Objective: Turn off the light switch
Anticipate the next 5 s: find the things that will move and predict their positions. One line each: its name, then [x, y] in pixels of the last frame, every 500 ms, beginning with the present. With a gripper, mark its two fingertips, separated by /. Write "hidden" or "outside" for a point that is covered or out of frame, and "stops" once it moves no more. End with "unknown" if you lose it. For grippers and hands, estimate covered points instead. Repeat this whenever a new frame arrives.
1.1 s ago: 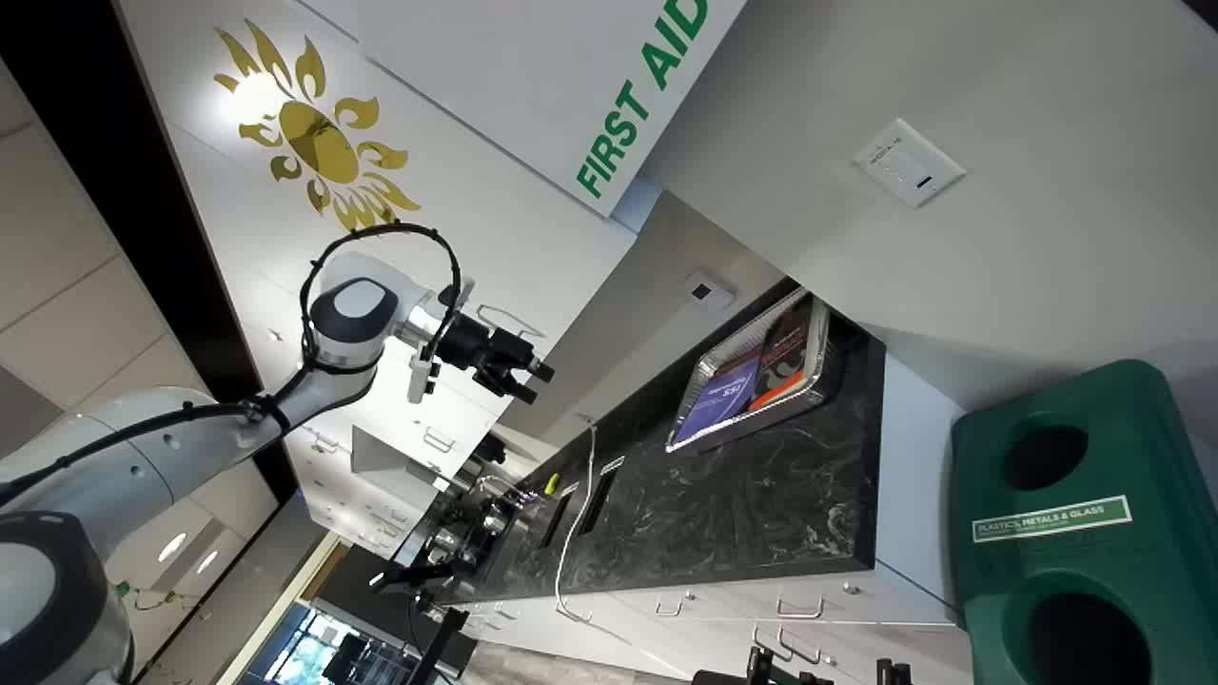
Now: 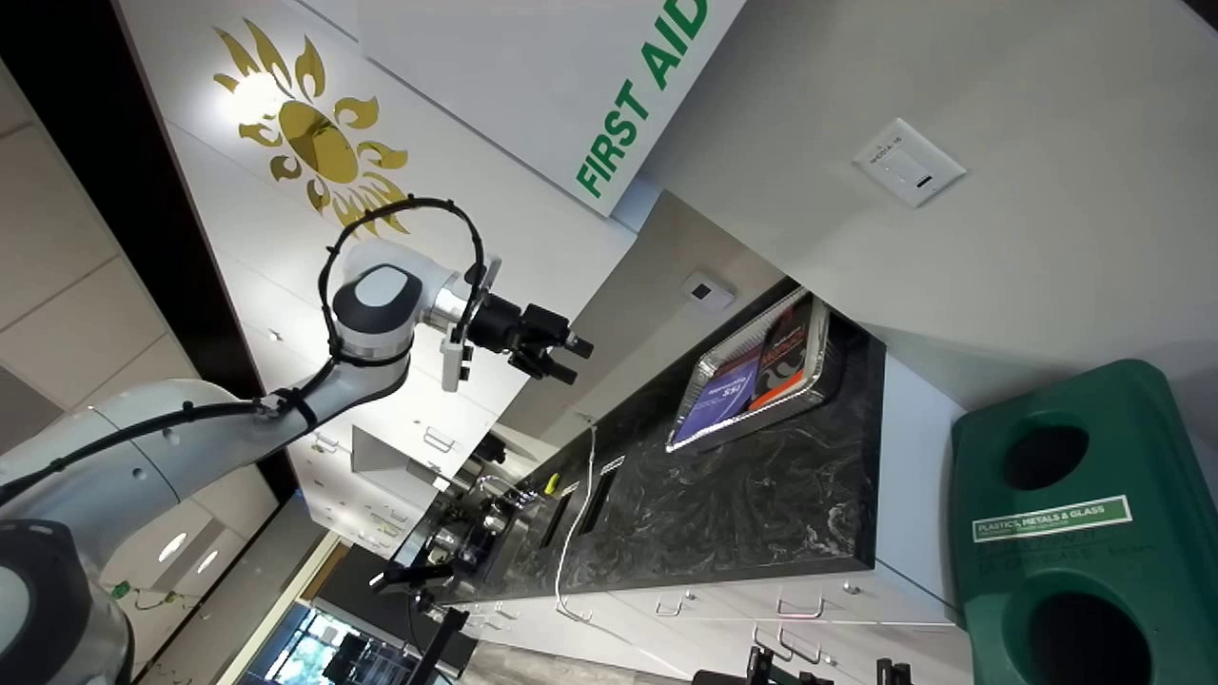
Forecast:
gripper: [592, 352]/[576, 377] [665, 317]/[644, 350] [694, 314]/[668, 346] [701, 297]/[678, 332] [772, 270]/[745, 315] [850, 243]/[817, 295] [868, 240]/[834, 293] [866, 181]/[840, 241] [854, 150]/[829, 210] [852, 156]/[822, 208] [882, 202]/[845, 248]

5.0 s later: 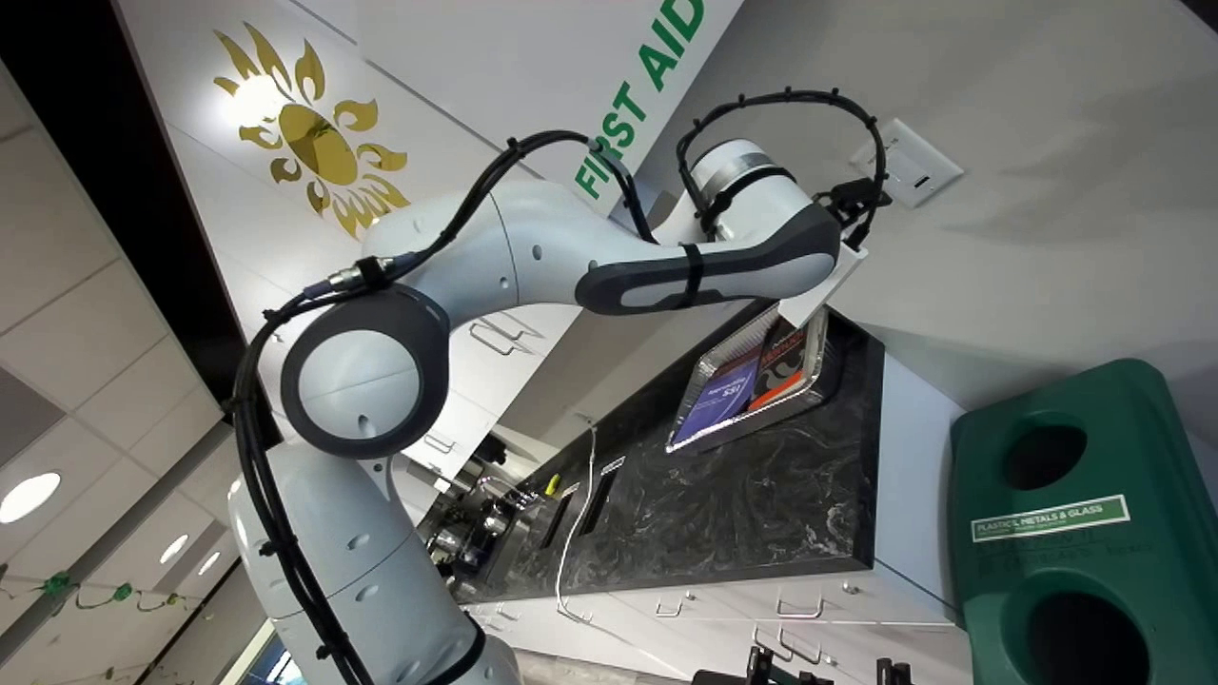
gripper: [882, 202]/[845, 248] [879, 202]/[843, 247] [863, 210]/[846, 231] [873, 212]/[873, 213] [885, 195]/[885, 195] [908, 196]/[907, 197] stops

